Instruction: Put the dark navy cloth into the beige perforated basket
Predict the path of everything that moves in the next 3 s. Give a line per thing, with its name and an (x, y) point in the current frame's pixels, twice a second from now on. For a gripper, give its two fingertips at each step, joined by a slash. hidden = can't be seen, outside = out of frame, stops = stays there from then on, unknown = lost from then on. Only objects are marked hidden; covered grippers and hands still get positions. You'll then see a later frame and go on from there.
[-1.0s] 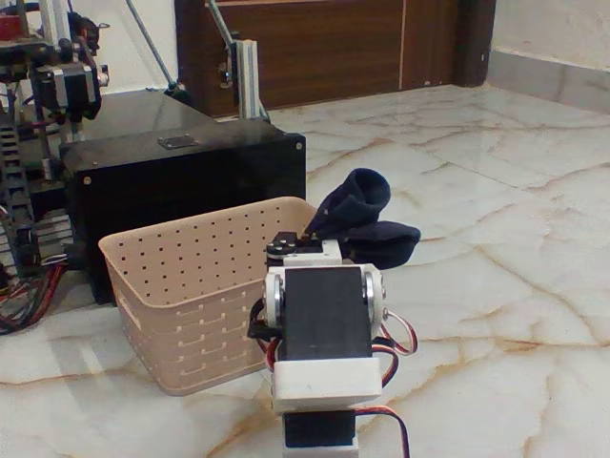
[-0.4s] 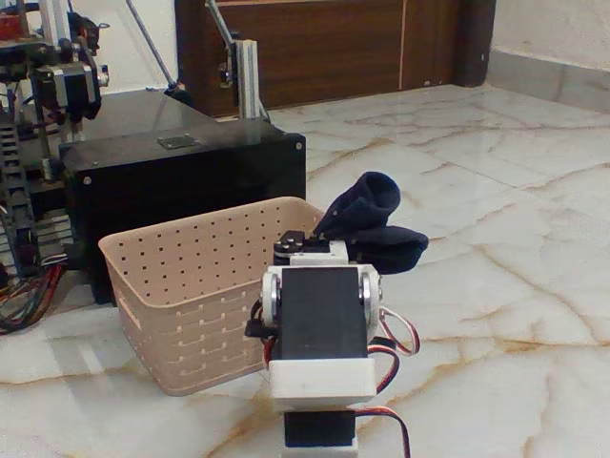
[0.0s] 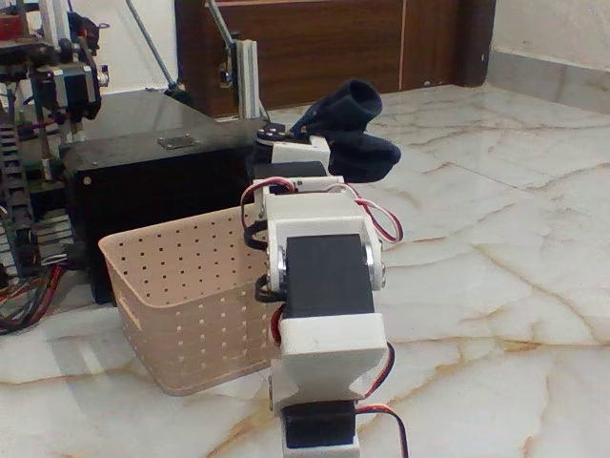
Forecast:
dark navy cloth: (349, 133) (261, 80) (215, 194) (218, 245) (212, 283) stops
robot gripper: (304, 133)/(320, 135) (231, 78)/(244, 87) (203, 186)/(220, 193) (209, 201)/(245, 209) (220, 195)/(278, 206) (248, 209)/(299, 221) (272, 239)/(318, 253)

